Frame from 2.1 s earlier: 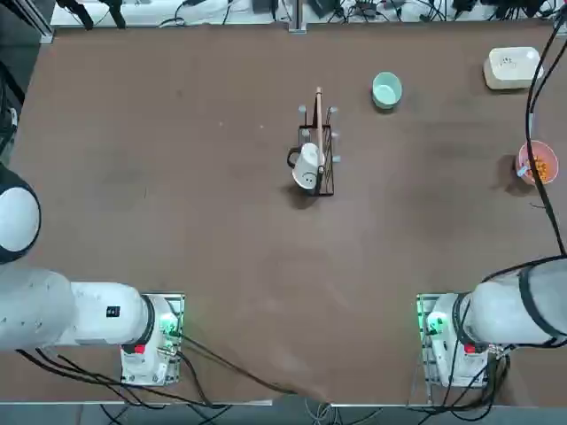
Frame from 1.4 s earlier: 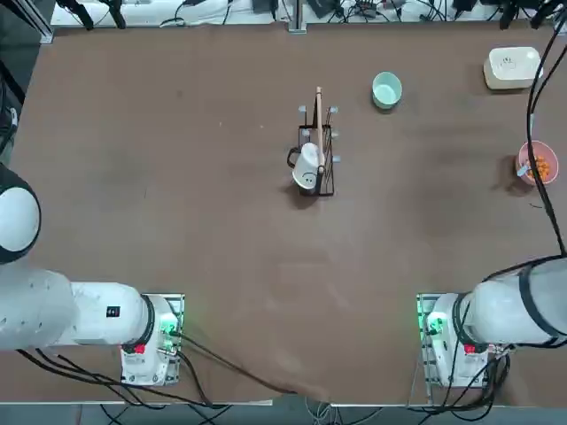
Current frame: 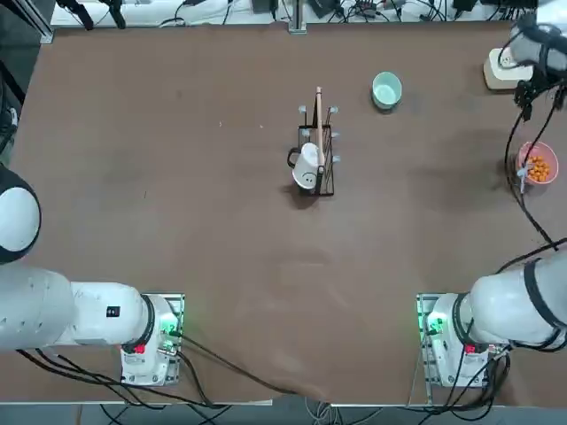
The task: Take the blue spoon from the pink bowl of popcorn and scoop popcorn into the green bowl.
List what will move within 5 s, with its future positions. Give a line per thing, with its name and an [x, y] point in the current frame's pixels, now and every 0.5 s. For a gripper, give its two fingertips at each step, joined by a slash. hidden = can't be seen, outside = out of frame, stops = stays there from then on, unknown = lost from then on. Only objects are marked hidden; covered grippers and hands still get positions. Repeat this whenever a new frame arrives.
right gripper: [526, 120]/[558, 109] [516, 151]/[541, 142] [515, 166]/[534, 157] [518, 172]/[530, 163] [520, 174]/[527, 167] [520, 174]/[527, 168] [520, 174]/[526, 168] [519, 173]/[525, 167] [517, 171]/[523, 165] [515, 167]/[521, 161] [514, 162]/[520, 156]

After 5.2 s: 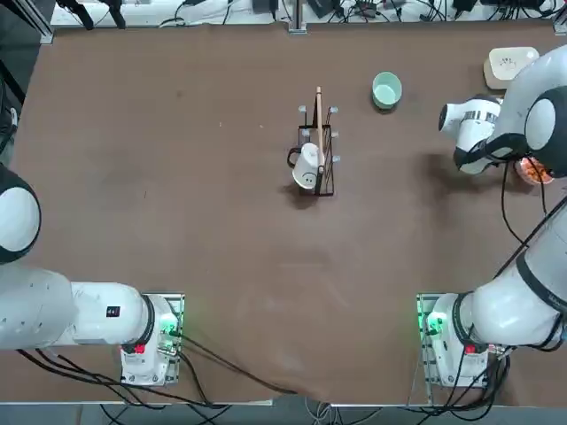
right gripper: [513, 159]/[519, 154] [501, 144]/[507, 138] [481, 120]/[487, 115] [439, 100]/[445, 95] [396, 85]/[403, 80] [382, 81]/[389, 75] [377, 77]/[383, 72] [376, 75]/[382, 70] [377, 73]/[383, 69] [388, 75]/[394, 71] [432, 92]/[438, 88]

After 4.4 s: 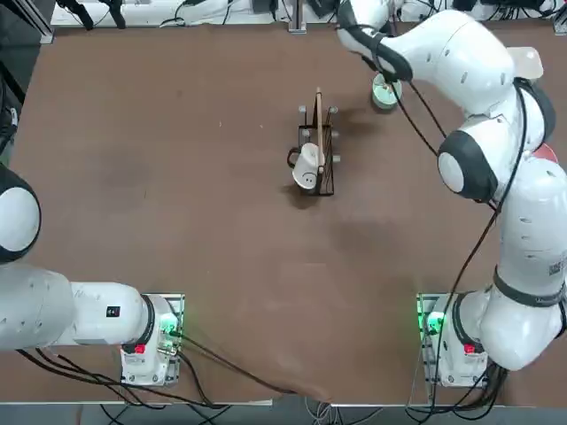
blue spoon: [386, 83] hidden hidden hidden hidden hidden [532, 163] [529, 162] stops
right gripper: [377, 71]/[383, 67] [421, 88]/[427, 84] [465, 105]/[471, 101] [495, 124]/[501, 120] [509, 145]/[517, 141] [514, 151]/[528, 147] [508, 142]/[535, 137] [499, 123]/[528, 123] [496, 74]/[524, 78] [494, 31]/[523, 37] [495, 31]/[525, 35]

